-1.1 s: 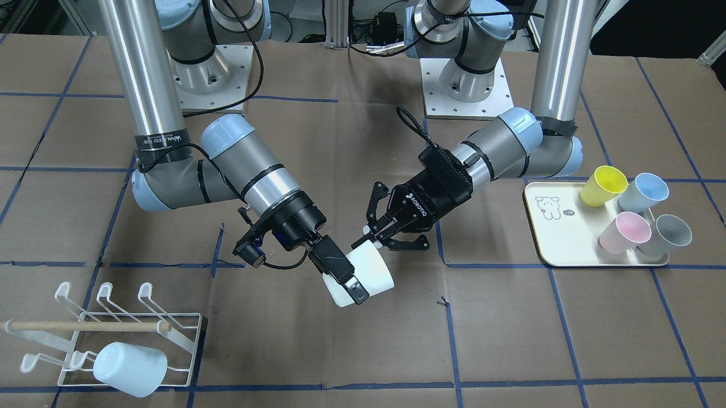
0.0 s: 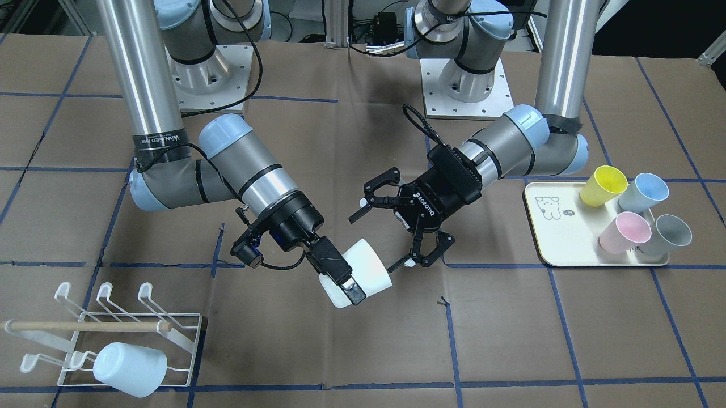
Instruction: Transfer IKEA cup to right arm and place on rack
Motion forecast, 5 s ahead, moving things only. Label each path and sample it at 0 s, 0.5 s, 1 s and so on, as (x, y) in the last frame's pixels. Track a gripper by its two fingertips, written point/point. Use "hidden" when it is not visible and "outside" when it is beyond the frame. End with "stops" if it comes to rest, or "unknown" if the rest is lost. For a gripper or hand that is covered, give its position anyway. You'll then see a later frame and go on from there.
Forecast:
white cup: (356, 274) (306, 281) (255, 287) (201, 295) (123, 319) (45, 344) (8, 363) (7, 376) (16, 372) (23, 367) (32, 366)
robot's left gripper: (387, 271)/(352, 225) (449, 286)/(407, 242) (503, 311)/(453, 276) (522, 329)/(467, 312) (508, 291)/(453, 288) (517, 214)/(462, 216) (520, 180)/(466, 181) (522, 174)/(467, 171) (518, 171)/(464, 167) stops
robot's right gripper: (362, 301)/(357, 300) (358, 302)/(353, 302) (309, 312)/(307, 314) (206, 319)/(189, 334) (90, 343)/(50, 358) (11, 360)/outside outside outside (11, 392)/outside (22, 389)/outside (28, 387)/outside

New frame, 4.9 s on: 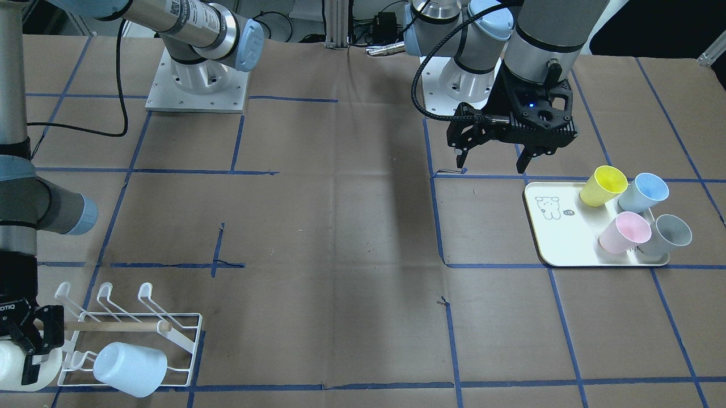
white cup: (27, 365) (49, 368) stops
robot's right gripper: (27, 388)/outside (37, 379)/outside (26, 376)/outside (22, 336)/outside (77, 285)/(8, 289) (160, 210)/(103, 215) (225, 143)/(177, 151) (220, 118)/(168, 123) stops

